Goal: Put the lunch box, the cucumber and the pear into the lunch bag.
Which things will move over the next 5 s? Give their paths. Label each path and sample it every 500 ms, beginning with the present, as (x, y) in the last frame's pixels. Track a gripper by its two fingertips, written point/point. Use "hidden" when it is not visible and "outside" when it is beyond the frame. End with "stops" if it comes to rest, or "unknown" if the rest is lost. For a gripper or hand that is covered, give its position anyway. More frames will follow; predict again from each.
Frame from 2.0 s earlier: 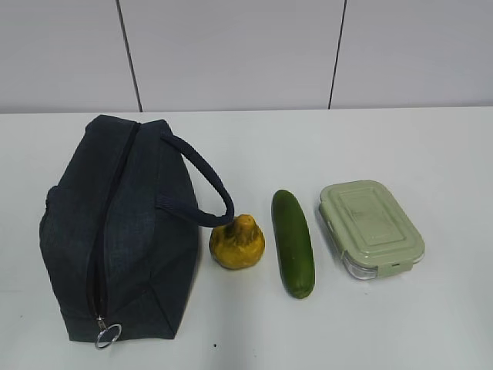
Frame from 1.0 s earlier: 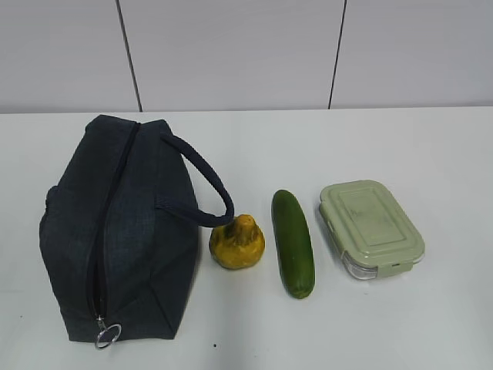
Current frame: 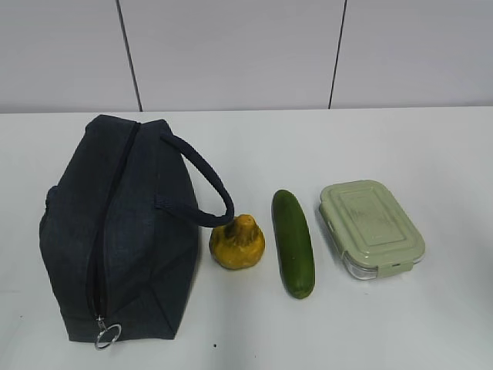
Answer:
robot's right gripper: outside (490, 145)/outside (465, 153)/outside (442, 132)/(463, 150) (424, 183)/(439, 200) (423, 182)/(437, 195) (408, 150)/(419, 168) (407, 147)/(417, 164) (429, 180)/(449, 194) (422, 183)/(446, 198) (416, 174)/(436, 187)

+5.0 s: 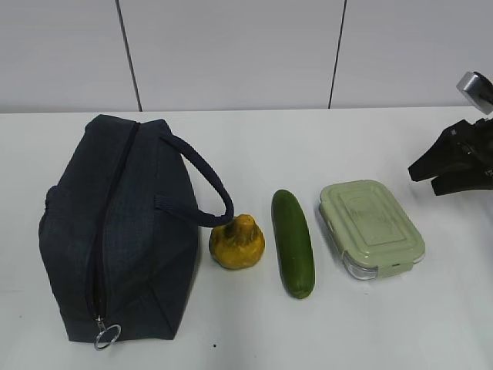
green-lidded lunch box: (371, 229) (371, 229) (371, 229) (371, 229) (371, 229) (371, 229) (371, 229) (370, 229) (364, 229) (360, 229) (359, 229)
robot's right gripper: (417, 175)/(437, 188) (410, 171)/(425, 184) (417, 185)/(431, 195) (430, 200)/(448, 210) (410, 199)/(428, 209) (387, 203)/(408, 213) (385, 216)/(406, 226) (381, 214)/(401, 224) (374, 214)/(393, 226) (374, 213)/(389, 223) (375, 213)/(388, 223)

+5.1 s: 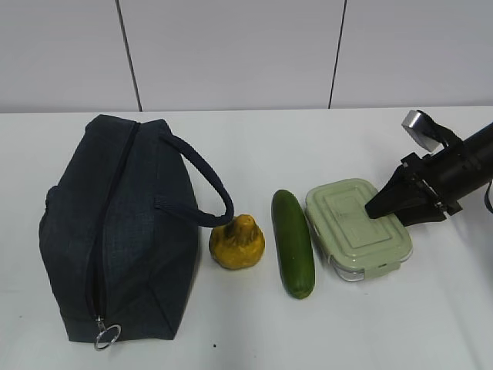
robot's left gripper: outside outside outside outside outside/(20, 204) (31, 237)/(51, 230) (49, 238)/(63, 232) (61, 238)/(62, 238) (57, 235)/(73, 225) (65, 229)/(65, 229) (65, 229)/(65, 229)

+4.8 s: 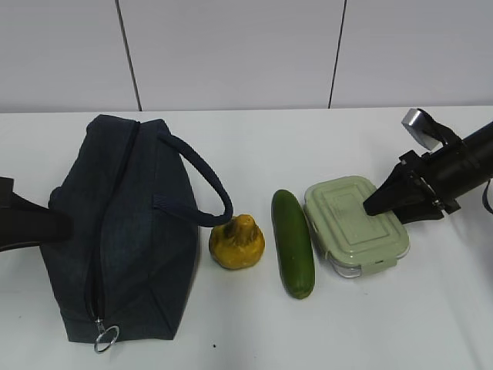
green-lidded lunch box: (357, 227) (354, 217) (350, 207) (345, 195) (341, 171) (328, 153) (295, 132) (219, 108) (131, 103) (106, 119) (136, 168)
robot's right gripper: (372, 209)/(385, 219) (369, 203)/(382, 213) (368, 193)/(381, 203) (361, 180)/(374, 191) (357, 161)/(368, 175) (359, 138)/(370, 153) (316, 118)/(328, 134) (246, 93)/(258, 115) (170, 87)/(185, 112) (138, 84)/(156, 106) (160, 147)/(178, 162)

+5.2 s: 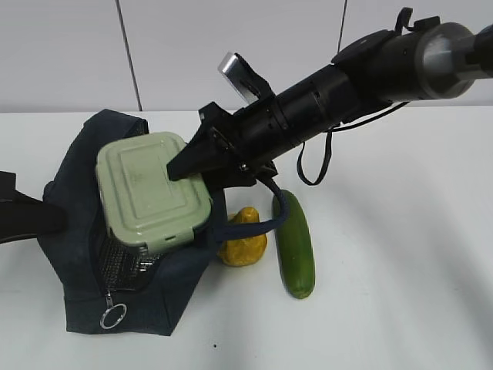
green-lidded lunch box: (153, 193) (167, 203) (157, 208) (138, 221) (133, 227) (128, 233) stops
green cucumber: (293, 244) (293, 244) (293, 244) (293, 244) (293, 244) (293, 244) (293, 244) (293, 244) (293, 244) (311, 246) (301, 185)
robot's right gripper: (175, 165)/(194, 177) (187, 180)/(207, 189) (190, 174)/(211, 182) (175, 167)/(202, 179) (176, 111)/(201, 126) (284, 117)/(311, 116) (295, 174)/(324, 172) (291, 217)/(322, 210) (278, 214)/(309, 210) (286, 234)/(313, 229) (284, 187)/(305, 182)

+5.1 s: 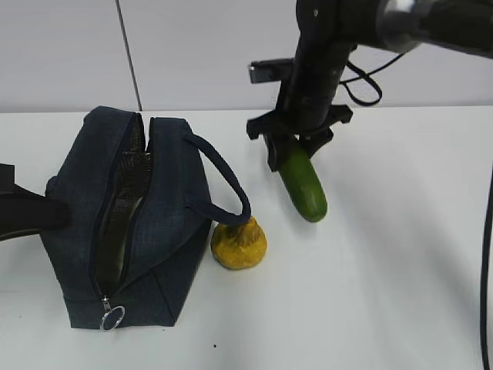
green cucumber: (298, 174) (200, 75) (167, 123) (134, 172) (122, 195) (123, 205) (123, 210) stops
robot's right gripper: (280, 170)/(301, 166) (182, 56)/(206, 65) (120, 146)/(145, 150) (109, 165)/(148, 172) (125, 58)/(163, 65) outside (279, 34)/(319, 22) (325, 214)/(352, 199) (289, 239)/(307, 223) (289, 246)/(305, 231) (266, 249)/(290, 227)

